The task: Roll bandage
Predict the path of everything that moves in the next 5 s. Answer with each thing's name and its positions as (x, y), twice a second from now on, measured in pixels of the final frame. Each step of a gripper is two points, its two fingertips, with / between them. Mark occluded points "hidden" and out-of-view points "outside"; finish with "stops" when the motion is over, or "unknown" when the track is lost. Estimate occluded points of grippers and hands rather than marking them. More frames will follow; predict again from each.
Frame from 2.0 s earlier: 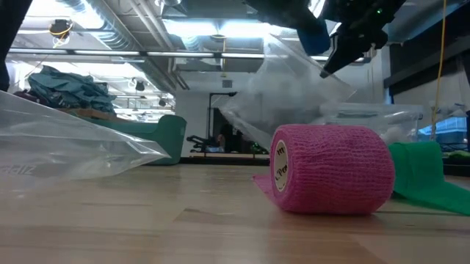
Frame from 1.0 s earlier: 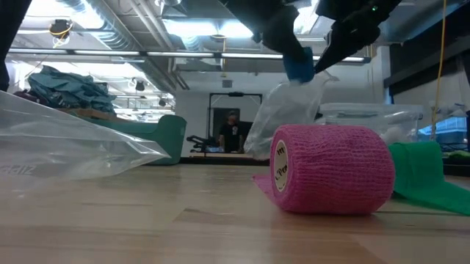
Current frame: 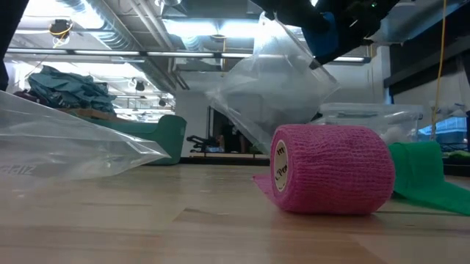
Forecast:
blue bandage roll: (320, 34) (312, 36) (305, 44) (297, 56) (289, 58) (285, 50) (281, 46) (275, 55) (264, 109) (260, 119) (274, 127)
clear zip bag: (273, 87) (277, 90) (280, 97) (277, 90) (280, 80) (288, 78) (286, 66) (282, 57) (263, 67) (266, 74) (272, 83)
robot's left gripper: (323, 27)/(323, 27) (316, 30)/(316, 30) (311, 36)/(312, 37) (300, 57)/(300, 57) (292, 55)/(292, 55) (291, 45)/(292, 46) (291, 39)/(298, 45) outside/(307, 7) outside outside (275, 14)/(277, 21)
robot's right gripper: (312, 67)/(312, 67) (319, 70)/(319, 70) (314, 65)/(314, 65) (309, 62)/(309, 62) (308, 53)/(308, 53) (301, 32)/(301, 32) (299, 30)/(299, 30) (297, 30)/(297, 30) (297, 29)/(297, 29) (306, 40)/(306, 40) (308, 44)/(308, 44)

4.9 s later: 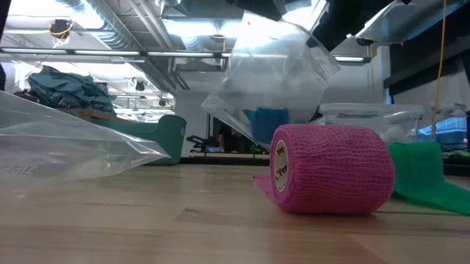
blue bandage roll: (269, 126) (299, 125) (315, 126) (314, 127) (279, 141) (268, 144) (268, 143) (271, 141) (272, 138) (273, 140) (275, 145)
clear zip bag: (270, 82) (286, 87) (294, 91) (294, 93) (279, 101) (274, 101) (273, 99) (274, 97) (274, 95) (272, 97) (269, 102)
robot's left gripper: (276, 12)/(278, 18) (264, 37)/(264, 44) (268, 43)/(267, 45) (267, 45)/(267, 45) (253, 48)/(253, 48) (244, 45)/(244, 45) (245, 45)/(245, 45) (245, 45)/(245, 45) (247, 43)/(247, 43) (247, 43)/(247, 43) (259, 30)/(259, 32)
robot's right gripper: (308, 44)/(308, 44) (309, 44)/(308, 44) (308, 43)/(308, 43) (307, 44)/(307, 44) (297, 16)/(293, 22) (330, 40)/(324, 47) (334, 38)/(327, 46) (340, 43)/(333, 51) (336, 48)/(330, 55) (331, 56)/(331, 56) (328, 64)/(327, 64)

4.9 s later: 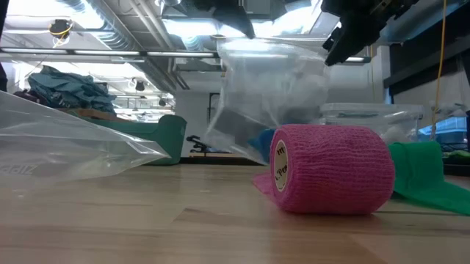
blue bandage roll: (273, 145) (283, 144) (284, 139) (267, 130) (271, 131) (267, 129) (265, 127) (267, 125) stops
clear zip bag: (269, 101) (267, 103) (264, 99) (255, 88) (257, 92) (255, 90) (253, 88) (253, 86) stops
robot's left gripper: (253, 36)/(253, 37) (289, 16)/(293, 14) (309, 34)/(314, 33) (307, 41)/(312, 39) (304, 50)/(304, 50) (301, 46)/(301, 46) (295, 46)/(295, 46) (300, 38)/(305, 36) (300, 40)/(303, 40) stops
robot's right gripper: (328, 63)/(327, 63) (320, 67)/(320, 67) (313, 62)/(313, 62) (306, 54)/(306, 54) (307, 54)/(307, 54) (308, 55)/(308, 55) (310, 57)/(310, 57) (308, 55)/(308, 56) (301, 44)/(301, 44) (303, 46)/(303, 46) (306, 49)/(306, 49)

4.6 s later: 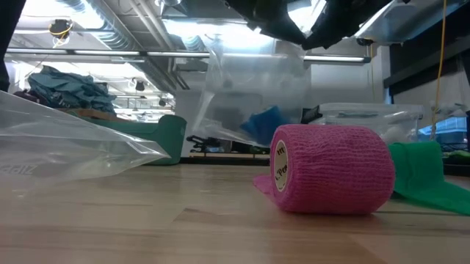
blue bandage roll: (267, 125) (269, 125) (271, 124) (272, 123) (270, 123) (267, 123) (263, 124) (266, 127) (271, 131) (272, 134) (270, 135)
clear zip bag: (253, 85) (253, 83) (253, 82) (253, 81) (252, 81) (252, 82) (250, 82) (251, 87) (255, 94) (257, 98) (258, 98)
robot's left gripper: (300, 41)/(302, 41) (300, 42)/(300, 42) (301, 37)/(303, 37) (305, 30)/(308, 30) (305, 32)/(305, 32) (303, 33)/(306, 33) (304, 33)/(305, 34) (298, 39)/(298, 39) (286, 37)/(286, 37) (264, 42)/(264, 42) (236, 43)/(236, 43)

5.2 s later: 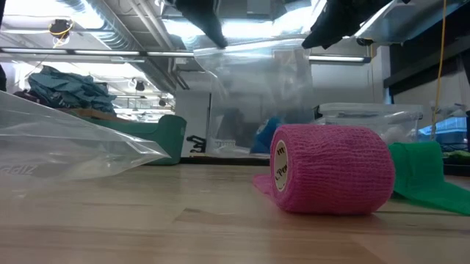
blue bandage roll: (271, 136) (269, 137) (269, 134) (284, 127) (268, 130) (258, 115) (248, 101) (219, 95) (178, 85) (124, 94) (96, 94)
clear zip bag: (258, 98) (259, 98) (257, 95) (263, 91) (259, 87) (251, 73) (242, 59) (212, 57) (172, 53) (123, 59) (93, 63)
robot's left gripper: (222, 48)/(222, 48) (210, 46)/(210, 46) (233, 33)/(234, 30) (245, 30)/(247, 25) (261, 11)/(268, 5) (262, 9)/outside (247, 32)/(250, 29) (229, 37)/(229, 37) (179, 31)/(179, 31) (135, 44)/(135, 44) (106, 43)/(106, 43)
robot's right gripper: (304, 45)/(304, 45) (305, 45)/(305, 45) (304, 45)/(304, 45) (295, 34)/(295, 34) (296, 38)/(296, 38) (288, 25)/(288, 25) (283, 12)/(283, 12) outside outside outside outside

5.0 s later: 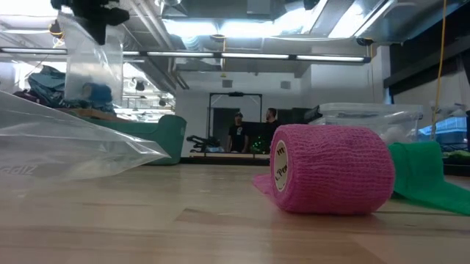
blue bandage roll: (96, 94) (117, 127) (114, 132) hidden hidden hidden hidden hidden hidden hidden hidden
clear zip bag: (93, 63) (107, 102) (97, 106) (91, 111) (87, 113) stops
robot's left gripper: (106, 43)/(106, 43) (115, 76)/(115, 76) (102, 89)/(102, 89) (85, 105)/(85, 105) (76, 94)/(88, 102) (87, 66)/(102, 73) (92, 17)/(107, 14) outside (125, 43)/(122, 27) (134, 70)/(132, 57) (132, 84)/(133, 74)
robot's right gripper: outside outside outside outside outside outside outside outside (325, 35)/(324, 37) (330, 77)/(330, 78) (338, 101)/(338, 100)

